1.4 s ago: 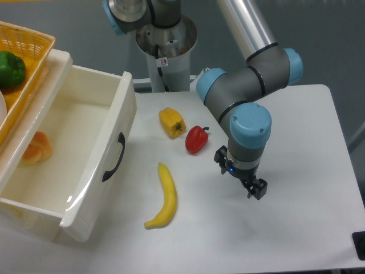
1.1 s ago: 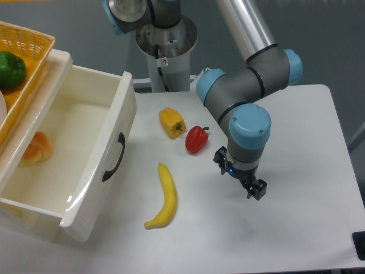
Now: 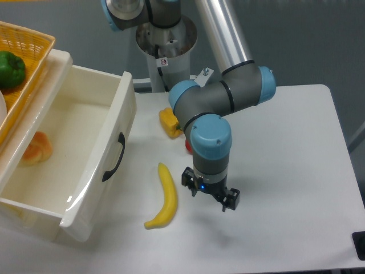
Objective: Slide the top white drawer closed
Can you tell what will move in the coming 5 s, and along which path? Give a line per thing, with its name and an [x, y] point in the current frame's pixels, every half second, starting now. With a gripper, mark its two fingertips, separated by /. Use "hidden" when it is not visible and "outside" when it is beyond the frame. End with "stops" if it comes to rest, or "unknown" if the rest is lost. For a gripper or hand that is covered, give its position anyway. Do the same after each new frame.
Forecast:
white drawer with black handle: [70, 150] [70, 150] [70, 150] [70, 150] [70, 150] [70, 150] [63, 147] [53, 144] [43, 141] [32, 138] [23, 136]
orange bread roll: [36, 148] [36, 148] [36, 148] [36, 148] [36, 148] [36, 148] [31, 147] [24, 144] hidden hidden hidden
gripper: [227, 208]/[197, 194] [187, 205]/[171, 199] [159, 199]/[157, 199] [144, 182]/[143, 182] [127, 169]/[127, 169] [124, 166]/[123, 165] [116, 161]/[116, 161] [106, 156]/[105, 155] [94, 153]/[94, 153] [81, 150]/[81, 150] [71, 148]/[71, 148]

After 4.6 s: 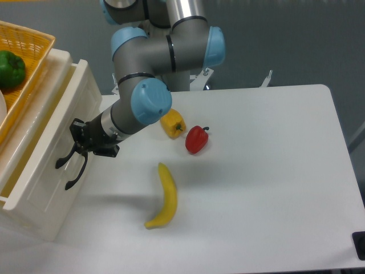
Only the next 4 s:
white drawer with black handle: [30, 138] [22, 135] [19, 135] [17, 134] [13, 133] [10, 132] stops
white drawer cabinet: [37, 147] [36, 147] [34, 146] [32, 145] [28, 144] [25, 143] stops
yellow wicker basket: [21, 74] [19, 74] [17, 73] [16, 72] [12, 70] stops
green bell pepper: [10, 70] [9, 69] [8, 69] [6, 68] [3, 67] stops
gripper: [78, 149]/[78, 149] [70, 148]/[70, 148] [66, 147]/[66, 147] [67, 148]/[66, 147] [62, 146]/[61, 145] [76, 154]/[61, 145] [151, 172]/[122, 160] [220, 186]/[186, 178] [262, 188]/[233, 169]

